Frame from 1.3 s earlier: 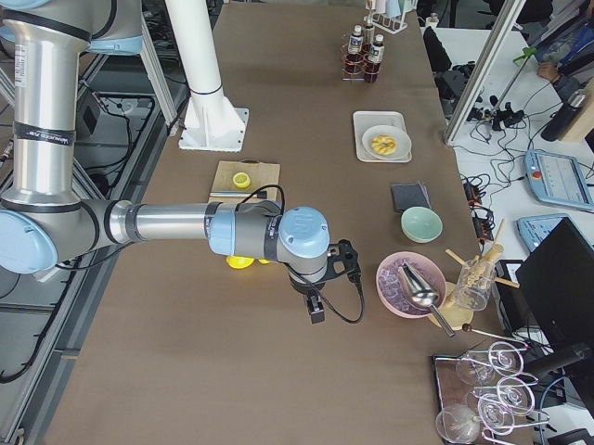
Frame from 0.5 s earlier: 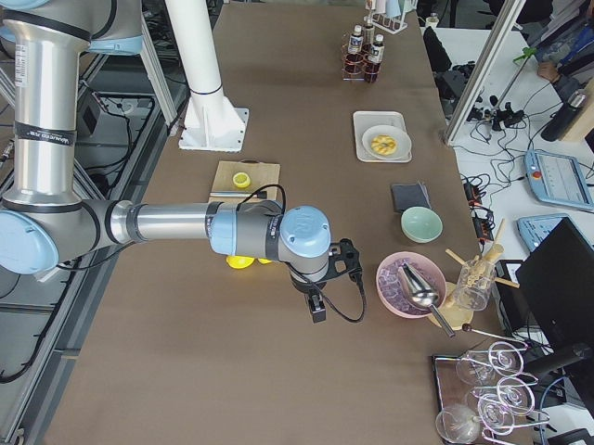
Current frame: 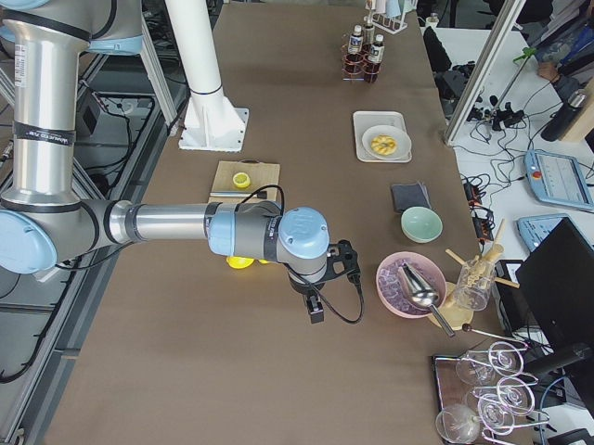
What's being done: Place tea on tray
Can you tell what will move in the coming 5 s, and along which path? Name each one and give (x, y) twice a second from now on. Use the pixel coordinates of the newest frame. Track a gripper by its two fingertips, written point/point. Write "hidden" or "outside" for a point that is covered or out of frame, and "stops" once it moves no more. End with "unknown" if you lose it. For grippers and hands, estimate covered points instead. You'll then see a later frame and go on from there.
robot's left gripper: outside outside outside outside outside outside outside outside (348, 12)/(347, 19) (353, 22)/(352, 29) (356, 25)/(355, 33)
robot's right gripper: (305, 280)/(314, 314) (303, 281)/(312, 315) (301, 282)/(310, 317) (300, 284)/(308, 318) (299, 283)/(307, 317) (297, 283)/(305, 317) stops

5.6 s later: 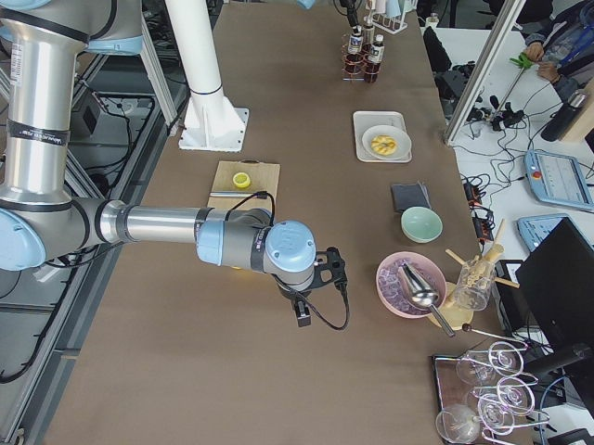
dark tea bottle with white cap: (354, 50) (354, 50) (353, 43) (353, 31) (353, 20) (341, 25) (330, 31) (319, 57) (313, 78) (309, 97) (304, 114)
robot's left gripper: (357, 28)/(356, 34) (357, 31)/(357, 34) (358, 28)/(357, 31) (360, 14)/(360, 16) outside outside (334, 4)/(332, 7) (326, 30)/(324, 33) (318, 65)/(317, 69) (312, 85)/(310, 90) (311, 93)/(310, 97)
robot's right gripper: (294, 282)/(302, 316) (294, 282)/(302, 316) (291, 284)/(299, 318) (288, 285)/(295, 320) (287, 286)/(294, 320) (287, 286)/(294, 320) (288, 285)/(295, 319) (290, 284)/(297, 319) (289, 285)/(297, 319) (287, 286)/(295, 320) (285, 288)/(292, 322)

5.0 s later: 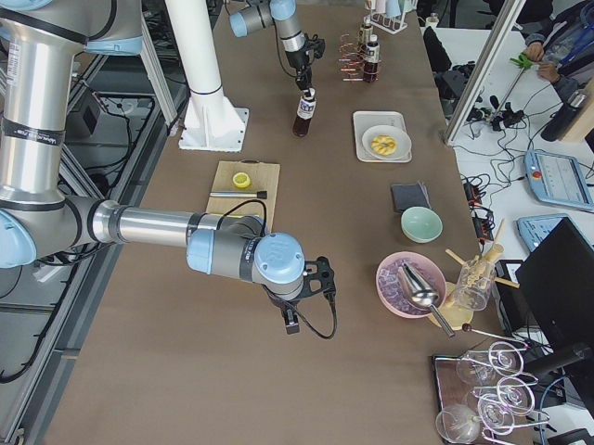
robot's left gripper: (311, 93)/(310, 97) (312, 94)/(310, 98) (313, 90)/(310, 99) (315, 78)/(311, 89) (327, 52)/(324, 61) (331, 22)/(327, 32) (332, 3)/(329, 13) stops
robot's right gripper: (285, 288)/(292, 322) (285, 289)/(291, 323) (285, 288)/(292, 323) (309, 263)/(317, 296) (327, 192)/(330, 222) (327, 133)/(329, 156) (317, 98)/(316, 117) (309, 92)/(308, 109) (309, 86)/(307, 103) (310, 91)/(309, 102) (310, 91)/(309, 100)

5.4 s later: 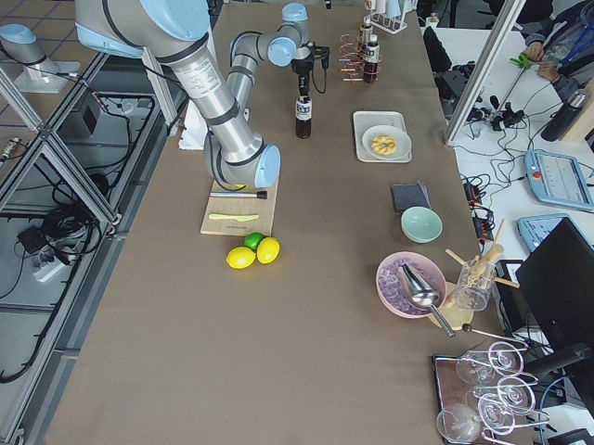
dark tea bottle with white cap: (303, 114) (310, 107) (320, 100) (353, 97) (379, 97) (382, 102) stops
robot's left gripper: (330, 1)/(328, 10) (330, 1)/(329, 10) outside outside outside outside outside outside outside outside outside
robot's right gripper: (307, 93)/(306, 101) (305, 92)/(305, 98) (320, 79)/(320, 85) (362, 73)/(362, 78) (385, 77)/(386, 82) (389, 82)/(389, 87) (388, 75)/(390, 86) (386, 64)/(390, 79) (394, 113)/(402, 132) (390, 184)/(400, 208) (359, 248)/(369, 278)

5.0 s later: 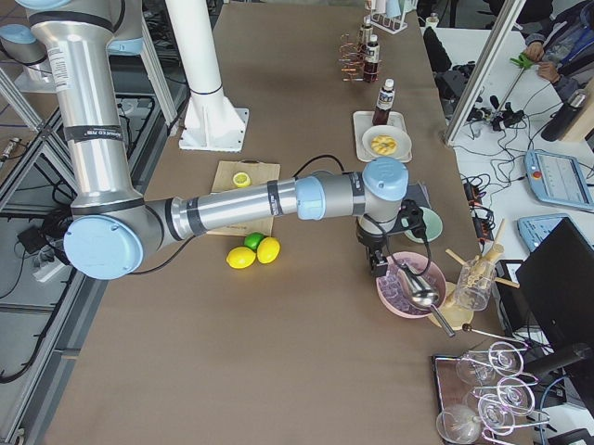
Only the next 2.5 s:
robot's right gripper: (362, 244)/(372, 274) (331, 278)/(338, 311) (315, 288)/(321, 322) (314, 284)/(320, 319) (320, 281)/(327, 315) (325, 276)/(333, 309)

